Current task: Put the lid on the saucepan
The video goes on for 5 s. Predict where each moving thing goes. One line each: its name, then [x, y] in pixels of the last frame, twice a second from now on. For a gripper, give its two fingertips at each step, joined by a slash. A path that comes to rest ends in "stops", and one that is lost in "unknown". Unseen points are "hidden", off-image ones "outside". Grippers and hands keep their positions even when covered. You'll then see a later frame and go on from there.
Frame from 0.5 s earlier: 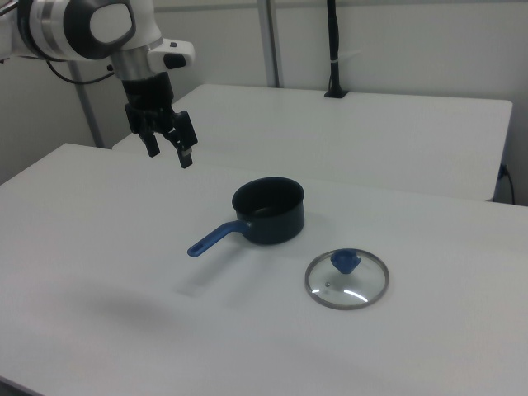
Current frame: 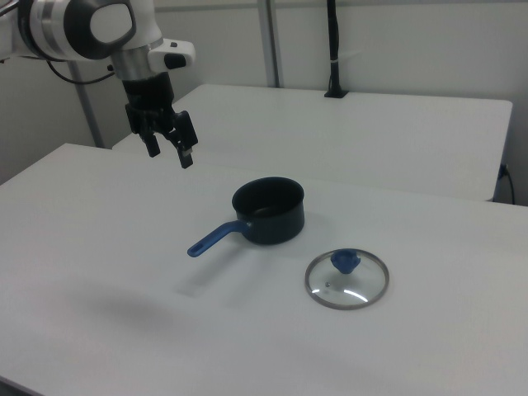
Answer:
glass lid with blue knob: [347, 279] [347, 279] [347, 279] [347, 279] [347, 279] [348, 279] [348, 279] [350, 278] [348, 269] [321, 235] [294, 202]
gripper: [188, 166]/[158, 156] [192, 164]/[163, 154] [261, 187]/[235, 173] [324, 227]/[302, 203] [361, 271]/[344, 242] [360, 278]/[344, 250] [359, 276]/[343, 248] [359, 273]/[347, 254] [361, 265]/[349, 246] [367, 234]/[355, 215] [325, 198]/[315, 181]

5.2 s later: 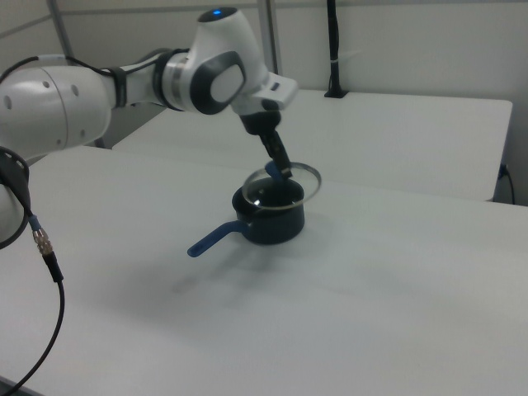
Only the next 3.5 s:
glass lid with blue knob: [281, 186] [274, 187] [269, 191] stops
gripper: [289, 177]/[280, 162] [275, 177]/[266, 163] [272, 184]/[263, 170] [270, 186]/[261, 173] [272, 186]/[264, 172] [275, 189]/[265, 173] [265, 164]/[252, 145] [211, 153]/[185, 140]

